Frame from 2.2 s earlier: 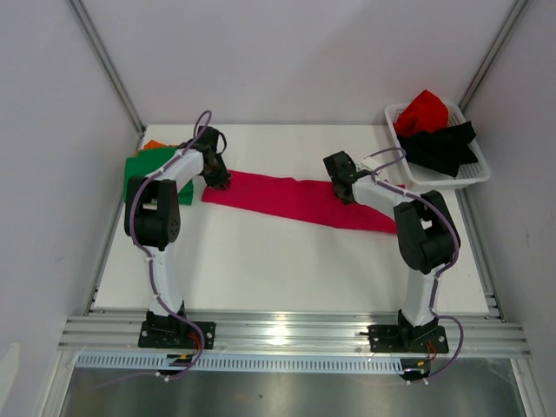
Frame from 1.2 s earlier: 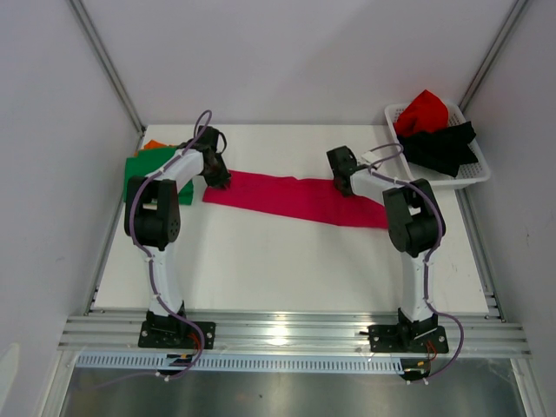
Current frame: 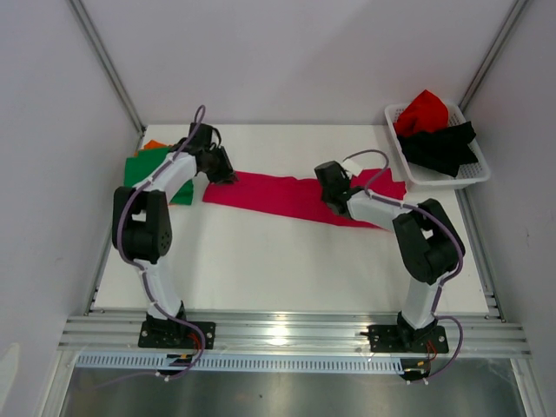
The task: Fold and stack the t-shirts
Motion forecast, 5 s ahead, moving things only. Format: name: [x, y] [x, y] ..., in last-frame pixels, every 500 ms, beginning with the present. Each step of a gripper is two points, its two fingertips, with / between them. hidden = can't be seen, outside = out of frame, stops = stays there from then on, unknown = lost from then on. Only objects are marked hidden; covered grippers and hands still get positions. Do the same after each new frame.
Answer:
crimson t-shirt: [315, 198] [315, 198] [315, 198] [315, 198] [315, 198] [307, 219] [298, 241] [297, 242] [297, 242] [295, 241] [276, 230]
robot's left gripper: [235, 182]/[239, 180] [253, 168]/[258, 163] [255, 158]/[251, 155] [214, 140]/[226, 158] [215, 153]/[230, 163] [215, 152]/[230, 162] [213, 151]/[230, 158] [215, 150]/[232, 155] [214, 150]/[231, 155] stops
robot's right gripper: [331, 193]/[334, 193] [299, 190]/[303, 190] [265, 191]/[270, 190] [241, 179]/[246, 178] [243, 192]/[248, 192] [239, 218]/[244, 217] [243, 290]/[248, 286] [268, 289]/[274, 286] [333, 210]/[340, 212] [347, 211]/[353, 214] [318, 185]/[323, 186]

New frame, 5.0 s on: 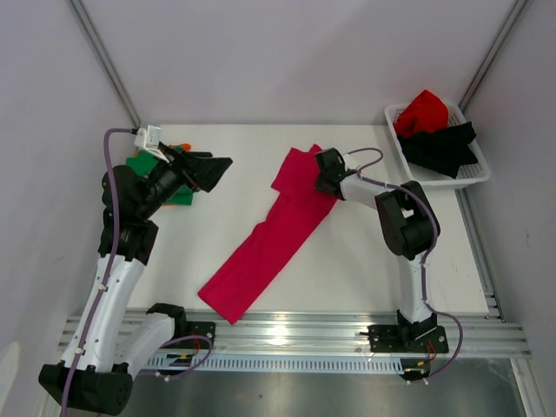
crimson t-shirt: [277, 230] [255, 222] [252, 222] [253, 223] [253, 223] [253, 223] [253, 222] [260, 218] [266, 218] [272, 219] [275, 219]
robot's left gripper: [211, 153]/[229, 157] [212, 164]/[229, 170] [221, 179]/[236, 184] [228, 190]/[241, 193] [202, 171]/[221, 169] [199, 171]/[218, 167] [198, 171]/[218, 167] [198, 173]/[218, 168] [199, 173]/[218, 168] [201, 174]/[221, 168] [205, 175]/[224, 169]
robot's right gripper: [320, 186]/[326, 188] [275, 167]/[280, 167] [266, 173]/[271, 173] [261, 141]/[267, 140] [259, 240]/[265, 238] [249, 271]/[255, 269] [239, 287]/[245, 284] [271, 270]/[277, 269] [288, 270]/[294, 269] [295, 276]/[301, 275] [291, 274]/[297, 273]

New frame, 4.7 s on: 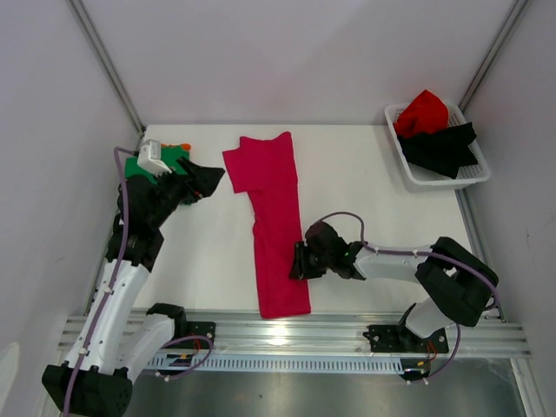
robot's left gripper: [203, 175]/[222, 169] [207, 178]/[226, 171] [208, 179]/[226, 172] [207, 186]/[226, 178] [205, 186]/[224, 179] [205, 187]/[224, 180] [205, 187]/[224, 180] [206, 188]/[225, 181] [210, 191]/[229, 185] [225, 226]/[241, 218] [235, 246]/[250, 239]
robot's right gripper: [290, 276]/[296, 275] [289, 246]/[296, 244] [281, 176]/[287, 176] [265, 164]/[270, 163] [277, 162]/[283, 162] [284, 166]/[289, 167] [294, 168]/[299, 169] [303, 167]/[308, 168] [301, 156]/[307, 157] [293, 203]/[304, 204] [307, 262]/[316, 263]

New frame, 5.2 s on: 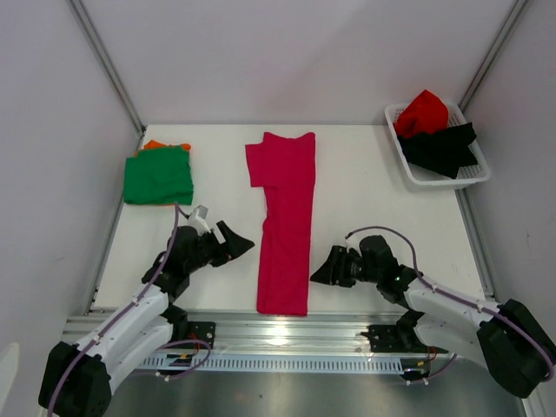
robot's left gripper: [237, 250]/[252, 243] [237, 243]/[253, 236] [235, 245]/[251, 237] [237, 248]/[250, 241] [245, 277]/[258, 271] [235, 292]/[250, 285] [234, 295]/[249, 287] [233, 295]/[248, 287] stops
robot's right gripper: [311, 277]/[321, 278] [308, 296]/[317, 297] [287, 303]/[294, 303] [293, 305]/[293, 305] [292, 305]/[292, 305] [291, 305]/[291, 305] [288, 305]/[293, 305] [300, 318]/[307, 317] [291, 317]/[297, 317] [286, 318]/[292, 317] [287, 317]/[288, 316]

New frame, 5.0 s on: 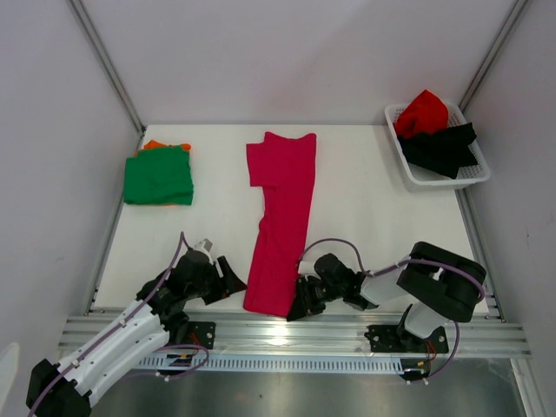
crimson t-shirt: [281, 219] [281, 219] [281, 219] [281, 219] [282, 217] [282, 215] [283, 212] [283, 205] [284, 197] [283, 193] [284, 186]
robot's left gripper: [229, 294]/[245, 287] [230, 294]/[246, 287] [242, 297]/[257, 289] [247, 298]/[261, 290] [249, 307]/[264, 300] [256, 307]/[256, 307] [250, 298]/[250, 298] [258, 283]/[258, 283] [266, 262]/[266, 262] [268, 233]/[268, 233] [267, 221]/[267, 221]
robot's right gripper: [287, 317]/[289, 317] [287, 315]/[287, 315] [287, 315]/[287, 315] [288, 314]/[288, 314] [288, 310]/[288, 310] [286, 301]/[286, 301] [289, 297]/[289, 297] [293, 282]/[293, 282] [295, 261]/[295, 261] [293, 248]/[293, 248] [302, 222]/[302, 222]

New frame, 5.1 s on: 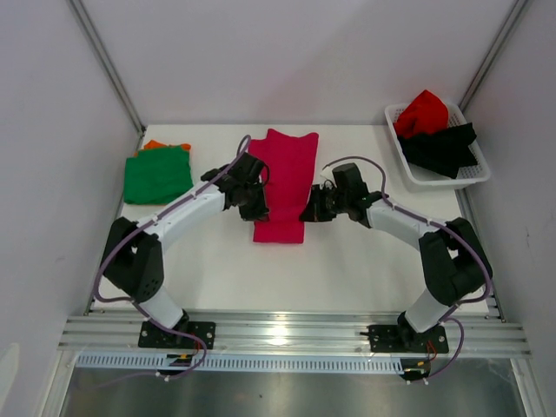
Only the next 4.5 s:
robot's left gripper: [267, 219]/[267, 219] [270, 215]/[270, 215] [270, 202]/[270, 202] [270, 207]/[270, 207] [271, 207]/[271, 207] [265, 205]/[265, 205] [263, 207]/[264, 206] [250, 209]/[263, 204] [251, 202]/[263, 197] [231, 185]/[245, 179]
robot's right gripper: [301, 218]/[301, 218] [304, 220]/[304, 220] [303, 214]/[303, 214] [304, 215]/[304, 215] [304, 217]/[304, 217] [301, 216]/[301, 216] [300, 216]/[301, 217] [303, 218]/[308, 218] [304, 218]/[309, 218] [297, 204]/[302, 203]

